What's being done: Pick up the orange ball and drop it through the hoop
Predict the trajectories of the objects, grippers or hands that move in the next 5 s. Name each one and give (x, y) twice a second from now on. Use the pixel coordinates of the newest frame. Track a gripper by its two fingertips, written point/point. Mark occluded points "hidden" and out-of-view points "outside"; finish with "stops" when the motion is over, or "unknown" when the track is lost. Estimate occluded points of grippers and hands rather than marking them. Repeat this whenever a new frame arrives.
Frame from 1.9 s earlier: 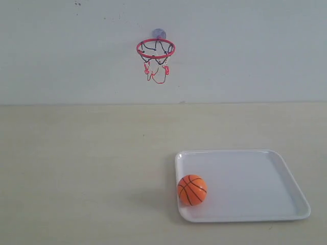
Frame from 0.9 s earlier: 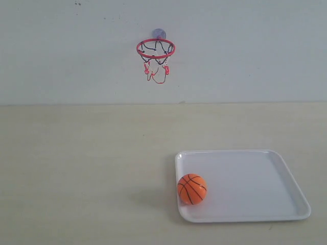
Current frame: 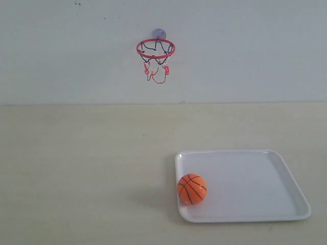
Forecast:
small orange basketball: (192, 189) (192, 189) (192, 189) (192, 189) (192, 189) (192, 189) (192, 189) (192, 189) (192, 190) (185, 174) (181, 128)
robot's right gripper: outside outside outside outside (214, 151)/(214, 150) (182, 178)/(210, 169) (180, 188)/(212, 180) (178, 189)/(210, 183) (182, 187)/(203, 184) (177, 179)/(198, 177) (168, 112)/(189, 107)

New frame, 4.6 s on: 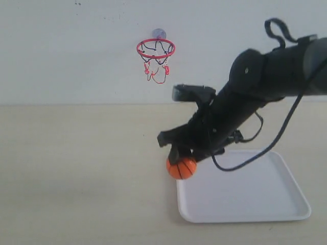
small orange basketball: (181, 164) (181, 119) (210, 87) (194, 52) (181, 30) (173, 29) (165, 32) (161, 33) (160, 46) (140, 77) (100, 106)
robot's right gripper: (171, 161)/(193, 159) (170, 113)/(190, 106) (210, 78)/(230, 79) (185, 52)/(199, 50) (178, 26)/(192, 24) (160, 28)/(173, 26) (154, 32)/(168, 30) (157, 33)/(172, 30) (158, 33)/(173, 30) (157, 33)/(177, 30) (178, 31)/(178, 31)

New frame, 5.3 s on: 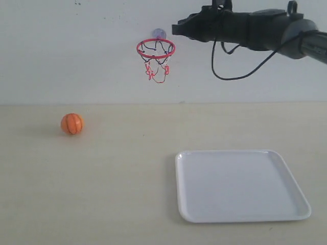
small orange basketball: (72, 124) (13, 141) hidden hidden hidden hidden hidden hidden hidden hidden hidden
robot's right gripper: (180, 26)/(180, 26) (220, 54)/(220, 54) (233, 129)/(233, 129) (242, 201)/(242, 201) (291, 78)/(291, 78) outside outside outside outside outside outside

